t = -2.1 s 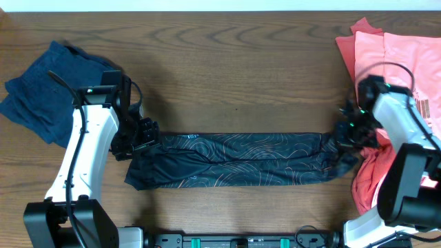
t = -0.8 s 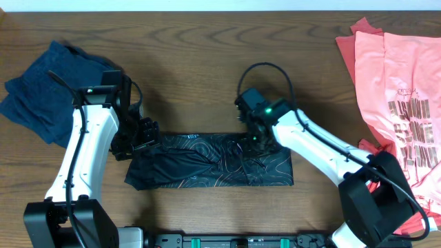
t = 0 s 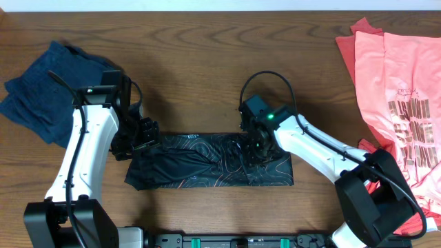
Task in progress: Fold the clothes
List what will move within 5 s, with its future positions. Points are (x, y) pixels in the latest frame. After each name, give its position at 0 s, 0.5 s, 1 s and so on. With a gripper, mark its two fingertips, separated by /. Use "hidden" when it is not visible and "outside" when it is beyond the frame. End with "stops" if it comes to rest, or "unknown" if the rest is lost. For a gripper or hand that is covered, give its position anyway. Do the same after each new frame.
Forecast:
black patterned garment: (210, 161) (210, 161) (210, 161) (210, 161) (211, 161) (207, 159) (200, 157) (206, 157) (224, 161) (224, 160) (226, 157)
robot's left gripper: (137, 156)/(161, 148) (137, 156)/(161, 148) (137, 156)/(161, 148) (126, 146)/(157, 138) (134, 158)/(162, 152) (156, 157)/(158, 156) (128, 136)/(129, 136) (194, 143)/(195, 143) (227, 152)/(246, 154) (153, 118)/(172, 110) (135, 120)/(153, 110)
robot's right gripper: (245, 164)/(260, 160) (249, 164)/(249, 164) (200, 176)/(210, 168) (229, 160)/(244, 152) (280, 143)/(299, 142) (294, 138)/(312, 140) (305, 135)/(323, 138) (305, 135)/(324, 138) (303, 135)/(323, 138) (264, 147)/(284, 142) (247, 151)/(247, 151)

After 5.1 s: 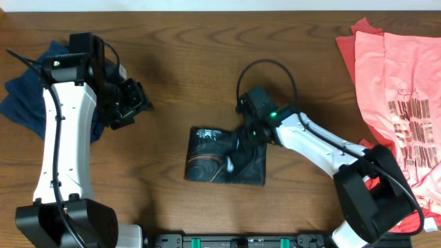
black patterned garment: (226, 156) (233, 146) (235, 145) (237, 144) (238, 143) (240, 144) (232, 140) (168, 115) (103, 90) (61, 75) (71, 79)
robot's left gripper: (135, 120)/(153, 110) (135, 120)/(153, 109) (133, 120)/(151, 110) (136, 117)/(159, 106) (181, 107)/(208, 108) (198, 133)/(221, 134) (214, 147)/(215, 147) (123, 88)/(124, 88) (50, 78)/(52, 77) (13, 99)/(35, 83) (39, 94)/(67, 72)
robot's right gripper: (245, 138)/(245, 138) (247, 132)/(262, 127) (236, 150)/(241, 148) (283, 142)/(298, 144) (289, 140)/(305, 143) (293, 137)/(314, 141) (295, 139)/(316, 143) (298, 141)/(318, 145) (298, 141)/(319, 145) (303, 139)/(323, 144) (288, 122)/(316, 129)

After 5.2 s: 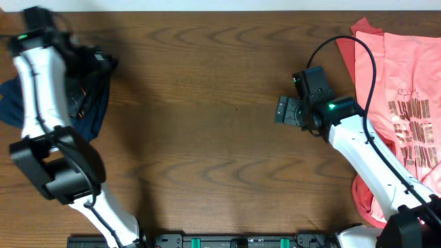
robot's left gripper: (81, 86)/(111, 70) (130, 123)/(164, 117) (128, 136)/(165, 134) (117, 164)/(156, 165) (116, 167)/(156, 167) (116, 167)/(156, 167) (116, 167)/(156, 167) (116, 167)/(156, 167) (115, 170)/(155, 170) (117, 153)/(154, 151) (119, 141)/(155, 138)
robot's right gripper: (281, 110)/(312, 117) (296, 141)/(330, 150) (286, 136)/(321, 140) (295, 146)/(331, 149) (298, 153)/(333, 156) (316, 137)/(351, 136) (318, 139)/(355, 137) stops

